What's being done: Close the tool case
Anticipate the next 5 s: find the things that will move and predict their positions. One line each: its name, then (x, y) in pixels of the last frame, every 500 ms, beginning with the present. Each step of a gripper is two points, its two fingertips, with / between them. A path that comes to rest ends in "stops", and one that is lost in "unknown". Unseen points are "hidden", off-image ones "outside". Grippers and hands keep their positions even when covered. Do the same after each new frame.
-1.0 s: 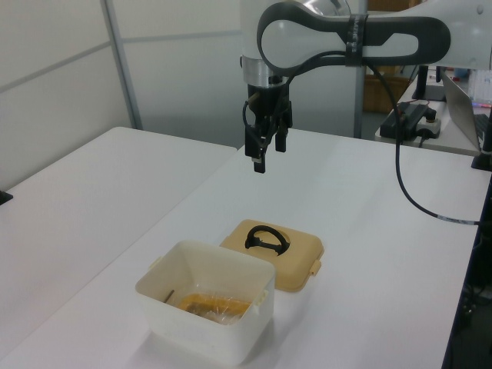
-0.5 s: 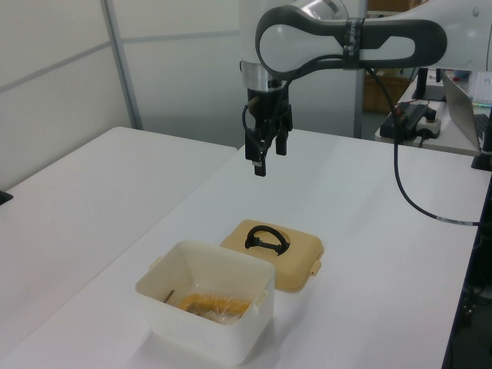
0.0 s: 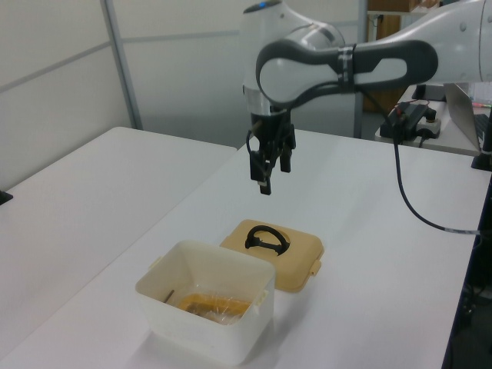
tan lid with black handle: (269, 254) (269, 254) (269, 254) (269, 254) (269, 254) (269, 254) (271, 251) (283, 226) (283, 200) (246, 229) (221, 255)
gripper: (285, 172)/(266, 193) (292, 183)/(275, 204) (284, 200)/(268, 222) (282, 211)/(267, 232) (279, 214)/(264, 236) (272, 230)/(263, 246) (270, 236)/(268, 238) (286, 208)/(285, 211) (295, 166)/(293, 167) (247, 204)/(245, 207) (222, 229)/(219, 232)

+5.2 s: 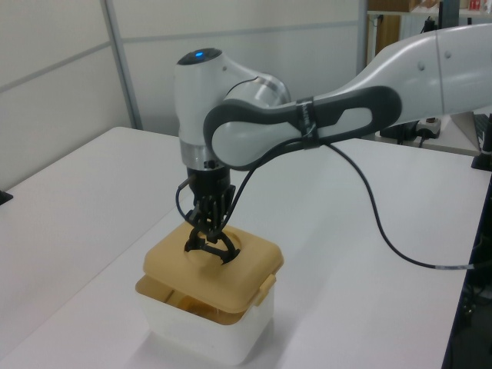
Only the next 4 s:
tan lid with black handle: (213, 265) (205, 268) (201, 274) (208, 278) stops
gripper: (216, 238)/(213, 240) (207, 240)/(204, 243) (202, 245)/(200, 248) (209, 249)/(206, 253) (209, 250)/(207, 253) (209, 252)/(205, 256) (214, 238)/(196, 258) (258, 163)/(236, 187) (299, 122)/(277, 142)

